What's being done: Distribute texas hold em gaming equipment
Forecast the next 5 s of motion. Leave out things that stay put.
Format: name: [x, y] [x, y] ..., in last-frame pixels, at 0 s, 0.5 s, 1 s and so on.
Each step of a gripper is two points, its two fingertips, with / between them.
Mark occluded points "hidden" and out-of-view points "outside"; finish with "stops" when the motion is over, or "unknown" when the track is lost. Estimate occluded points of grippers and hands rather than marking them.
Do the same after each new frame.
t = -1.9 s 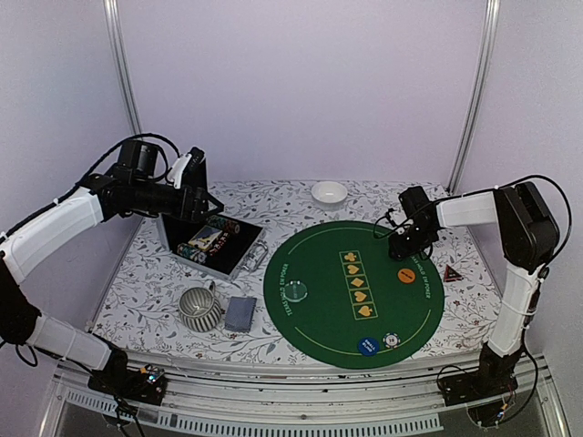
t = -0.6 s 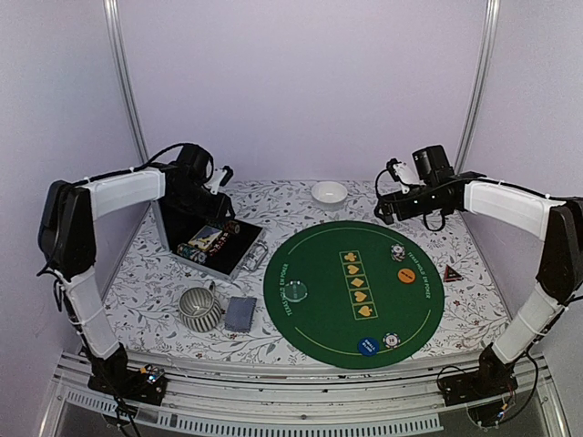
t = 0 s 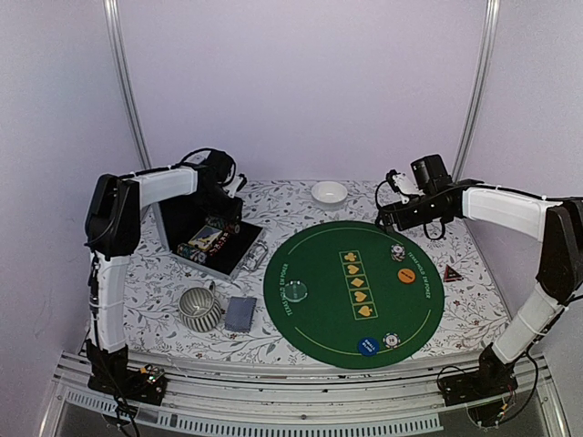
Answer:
red and black poker chip stack: [234, 228] [234, 228] [234, 228] [234, 228] [234, 228] [234, 228] hidden hidden [237, 200] [255, 207] hidden
robot's left gripper: [232, 216]/[242, 219] [233, 221]/[242, 224] [233, 222]/[244, 226] [228, 220]/[239, 225] [228, 220]/[241, 226] [231, 217]/[245, 224] [233, 226]/[246, 233] [237, 225]/[241, 227] [235, 202]/[240, 203] [261, 201]/[265, 202] [265, 201]/[268, 201]
robot's right gripper: [377, 223]/[404, 215] [376, 225]/[403, 216] [376, 225]/[403, 217] [376, 225]/[403, 217] [376, 226]/[403, 218] [375, 227]/[402, 219] [375, 228]/[402, 220] [375, 229]/[402, 220] [348, 220]/[373, 198] [258, 238]/[274, 198] [252, 217]/[263, 193]

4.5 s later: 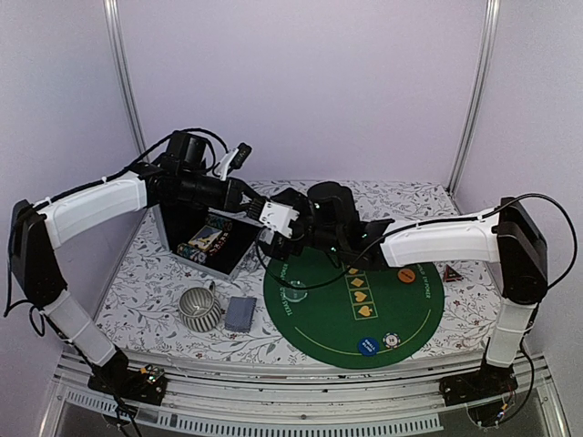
robot's left gripper: [261, 202]/[265, 202] [265, 201]/[268, 201] [266, 201]/[269, 201] [266, 200]/[271, 200] [265, 201]/[274, 201] [253, 193]/[271, 195] [229, 189]/[251, 191] [222, 186]/[245, 190] [219, 185]/[242, 190] stops
robot's right gripper: [257, 237]/[273, 197] [253, 217]/[263, 193] [257, 211]/[264, 196] [258, 209]/[266, 195] [259, 212]/[266, 197] [274, 228]/[280, 213] [355, 235]/[364, 227] [420, 241]/[430, 237] [415, 259]/[425, 256] [411, 257]/[422, 254] [411, 257]/[423, 254]

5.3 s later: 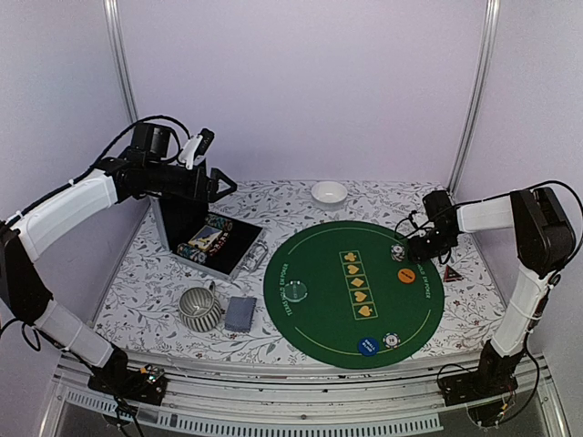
robot's left gripper: [214, 182]/[237, 186] [215, 193]/[237, 199] [229, 211]/[240, 216] [228, 218]/[237, 223] stops
robot's right gripper: [409, 257]/[426, 252] [403, 230]/[430, 222] [394, 218]/[421, 207] [394, 223]/[422, 211] [393, 223]/[421, 212] [392, 226]/[419, 215] [393, 227]/[419, 216] stops

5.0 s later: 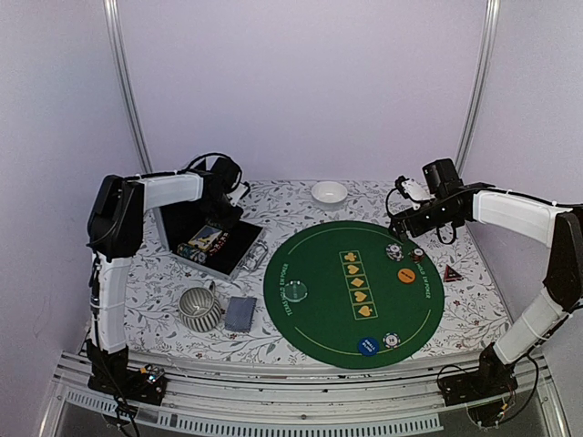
red and black poker chip stack: [228, 225] [228, 225] [228, 225] hidden hidden hidden hidden [252, 190] hidden hidden hidden
robot's left gripper: [227, 219]/[235, 224] [225, 218]/[236, 225] [224, 211]/[238, 219] [229, 218]/[238, 225] [229, 224]/[235, 228] [231, 214]/[233, 215] [250, 177]/[252, 177] [264, 189]/[265, 189] stops
robot's right gripper: [391, 231]/[417, 219] [390, 232]/[416, 220] [389, 232]/[415, 220] [389, 233]/[415, 221] [389, 233]/[415, 222] [385, 230]/[410, 216] [298, 217]/[321, 178] [256, 211]/[270, 179] [254, 201]/[265, 179] [256, 199]/[263, 182] [257, 202]/[264, 186]

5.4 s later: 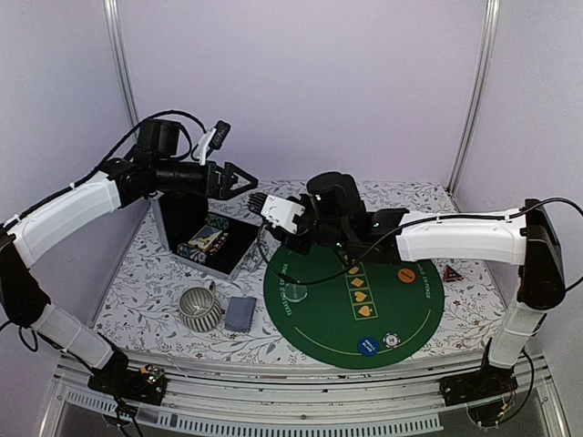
red and black poker chip stack: hidden [296, 273] hidden hidden hidden hidden hidden hidden [342, 344] stops
robot's left gripper: [239, 179]/[258, 182] [199, 177]/[225, 185] [189, 208]/[217, 218] [182, 205]/[210, 215] [182, 205]/[210, 215] [182, 205]/[210, 216] [182, 205]/[210, 216] [181, 205]/[210, 216] [180, 204]/[209, 216] [159, 196]/[191, 198] [176, 201]/[203, 206]
robot's right gripper: [268, 226]/[275, 210] [293, 280]/[301, 267] [297, 317]/[307, 307] [305, 323]/[316, 314] [353, 340]/[366, 332] [338, 341]/[351, 333] [335, 349]/[347, 340] [338, 351]/[350, 342] [332, 354]/[352, 337] [289, 284]/[321, 261] [279, 254]/[312, 244]

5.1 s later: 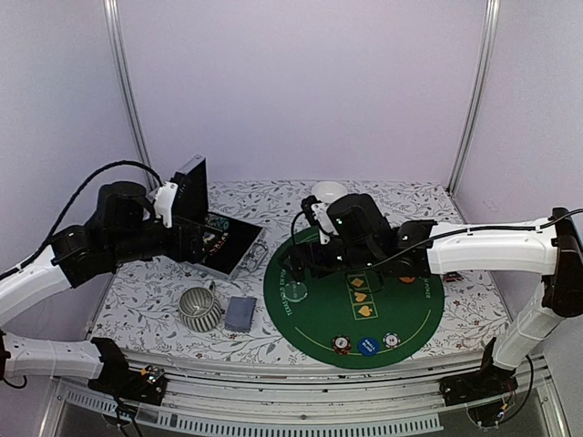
striped mug: [200, 308] [200, 308] [200, 308] [197, 308] [190, 309] [183, 310] stops
blue-backed card deck: [240, 314] [240, 314] [240, 314] [240, 314] [239, 314] [238, 313] [239, 311] [243, 305] [262, 278] [261, 282] [261, 284]
robot's left gripper: [194, 224]/[221, 233] [226, 291]/[260, 312] [229, 306]/[263, 323] [228, 299]/[261, 310] [229, 301]/[260, 312] [225, 313]/[254, 323] [226, 316]/[246, 327] [231, 312]/[246, 323] [256, 279]/[266, 299] [246, 279]/[252, 301] [245, 278]/[250, 306]
robot's right gripper: [280, 260]/[314, 250] [304, 257]/[340, 247] [324, 279]/[358, 265] [332, 283]/[365, 268] [336, 281]/[368, 268] [330, 278]/[361, 265] [326, 277]/[356, 264] [314, 285]/[342, 270] [278, 278]/[295, 272] [254, 288]/[263, 287] [256, 292]/[257, 292]

